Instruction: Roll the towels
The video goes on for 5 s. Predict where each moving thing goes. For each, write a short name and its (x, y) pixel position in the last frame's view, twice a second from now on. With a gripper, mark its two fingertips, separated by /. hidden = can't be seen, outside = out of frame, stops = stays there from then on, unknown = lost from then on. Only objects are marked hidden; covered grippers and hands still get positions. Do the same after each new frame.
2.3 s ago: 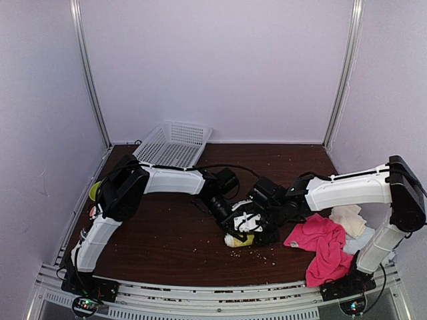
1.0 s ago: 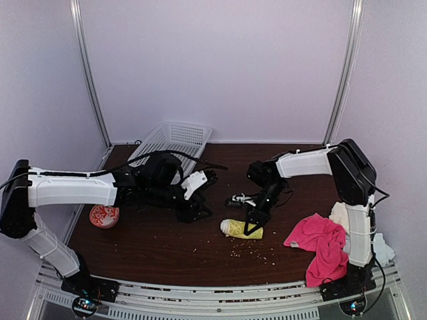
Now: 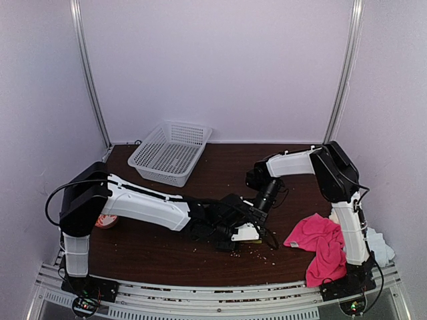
rolled yellow towel: (242, 233) (242, 234) (243, 222) (236, 198) (206, 142) (182, 125) (182, 138) (178, 140) (180, 142) stops
robot's left gripper: (239, 226)/(238, 245) (242, 228)/(240, 242) (244, 230)/(244, 233) (236, 197)/(236, 201) (201, 135)/(202, 139) (180, 123)/(181, 126) (182, 137)/(183, 140) (180, 139)/(180, 143) (180, 136)/(181, 146) (180, 133)/(183, 153) (175, 126)/(179, 147)
robot's right gripper: (246, 238)/(246, 237) (247, 238)/(247, 238) (258, 219)/(258, 216) (280, 202)/(280, 200) (279, 202)/(280, 199) (278, 206)/(279, 204) (276, 211)/(278, 210) (275, 215)/(277, 214) (275, 217)/(277, 215) (275, 217)/(277, 215) (274, 210)/(276, 209)

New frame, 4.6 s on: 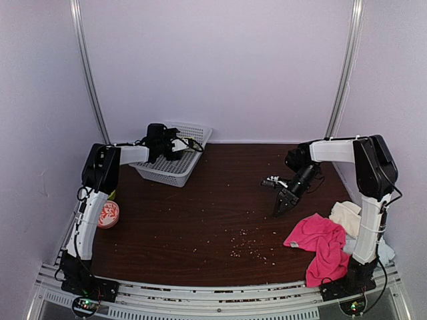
pink towel: (322, 247) (322, 247) (322, 247) (322, 247) (322, 247) (322, 247) (320, 247) (288, 221) (247, 185) (254, 199) (257, 207)
robot's left gripper: (180, 133)/(183, 153) (173, 119)/(179, 140) (167, 93)/(187, 111) (202, 152)/(218, 166) (209, 197)/(221, 207) (201, 197)/(213, 207) (199, 198)/(211, 208) (183, 189)/(197, 197) (166, 178)/(181, 185) (183, 194)/(198, 203) (201, 201)/(213, 208)
robot's right gripper: (275, 217)/(277, 215) (274, 205)/(276, 203) (295, 164)/(308, 154) (321, 199)/(335, 186) (310, 233)/(314, 221) (299, 249)/(299, 238) (295, 248)/(295, 245) (242, 178)/(242, 178) (297, 142)/(297, 142) (312, 197)/(317, 186) (290, 219)/(292, 209)

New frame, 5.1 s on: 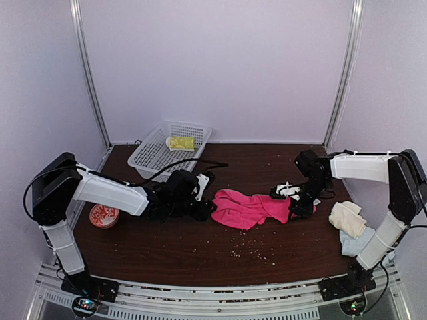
pink towel: (257, 207) (257, 207) (257, 207) (240, 209) (229, 213) (228, 213) (229, 213) (230, 207) (223, 210) (217, 226) (216, 231)
robot's left gripper: (204, 201)/(216, 208) (215, 206)/(220, 210) (217, 205)/(220, 207) (207, 188)/(207, 189) (197, 202)/(197, 202) (195, 207)/(195, 207) (196, 206)/(196, 206) (184, 178)/(185, 178) (206, 254)/(207, 264) (188, 216)/(192, 221) (218, 240)/(221, 249)
robot's right gripper: (289, 220)/(290, 209) (283, 224)/(284, 213) (279, 215)/(280, 211) (272, 194)/(274, 188) (257, 231)/(258, 220) (251, 231)/(252, 220) (249, 224)/(250, 223) (261, 160)/(261, 160) (283, 185)/(283, 185) (284, 192)/(284, 192) (280, 194)/(280, 194)

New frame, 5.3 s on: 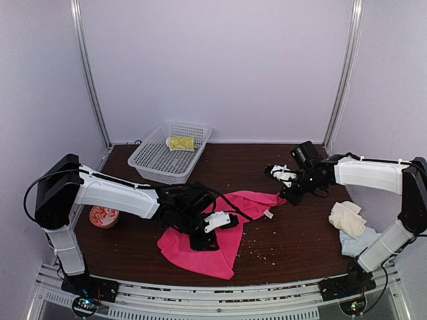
pink towel: (216, 231) (216, 231) (219, 224) (226, 211) (231, 215) (237, 225) (236, 230) (235, 231) (233, 206) (233, 160) (230, 187)
robot's left gripper: (215, 239)/(218, 249) (213, 240)/(214, 249) (213, 242)/(213, 244) (201, 210)/(201, 211) (138, 144)/(138, 145) (158, 210)/(159, 212) (162, 217)/(171, 222) (175, 215)/(183, 219) (177, 201)/(177, 201) (136, 141)/(136, 141) (115, 146)/(116, 146)
robot's right gripper: (280, 196)/(281, 195) (280, 196)/(280, 196) (280, 196)/(280, 196) (285, 186)/(285, 186) (311, 112)/(312, 112) (315, 156)/(315, 156) (316, 184)/(316, 184) (312, 186)/(312, 185) (311, 176)/(312, 176) (320, 118)/(321, 118) (337, 121)/(337, 121)

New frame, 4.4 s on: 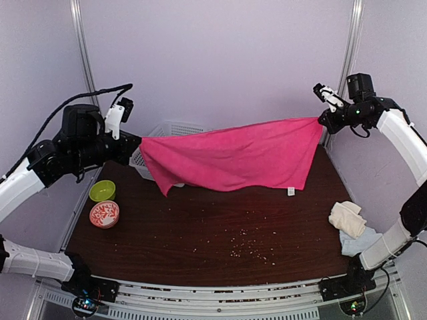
pink towel: (234, 157) (231, 184) (229, 193) (228, 185) (227, 183) (228, 213) (229, 233) (228, 227) (227, 221) (227, 217) (227, 217)
robot's left gripper: (140, 140)/(140, 140) (117, 145)/(117, 145) (128, 165)/(129, 165) (149, 176)/(149, 176) (135, 149)/(135, 149) (105, 150)/(105, 150) (150, 201)/(151, 201) (150, 196)/(150, 196) (147, 190)/(147, 191) stops
robot's right gripper: (319, 121)/(320, 120) (335, 117)/(335, 117) (328, 163)/(328, 163) (302, 164)/(302, 163) (322, 142)/(322, 142) (342, 163)/(342, 162) (306, 187)/(306, 187) (296, 179)/(297, 179) (294, 168)/(294, 168) (292, 173)/(292, 173) (296, 174)/(296, 174)

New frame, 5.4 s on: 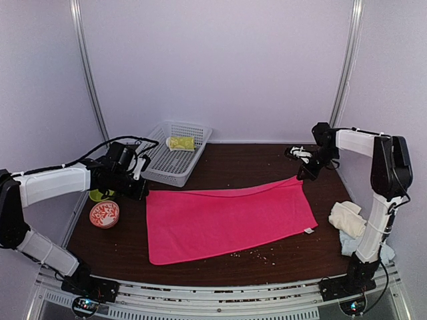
pink towel: (227, 219) (227, 224) (227, 228) (227, 231) (227, 231) (228, 232) (229, 233) (229, 233) stops
robot's left gripper: (147, 193)/(148, 193) (146, 206)/(146, 206) (143, 221)/(143, 221) (144, 227)/(144, 227) (148, 238)/(148, 238) (147, 242)/(147, 242) (150, 247)/(150, 248) (150, 249)/(150, 249) (150, 254)/(151, 254) (145, 248)/(150, 251) (178, 234)/(180, 235)
robot's right gripper: (298, 178)/(299, 178) (306, 185)/(306, 184) (311, 194)/(311, 194) (314, 205)/(314, 204) (315, 211)/(315, 211) (318, 215)/(318, 215) (321, 217)/(321, 217) (321, 220)/(321, 219) (321, 226)/(321, 225) (326, 223)/(325, 216) (310, 206)/(311, 200)

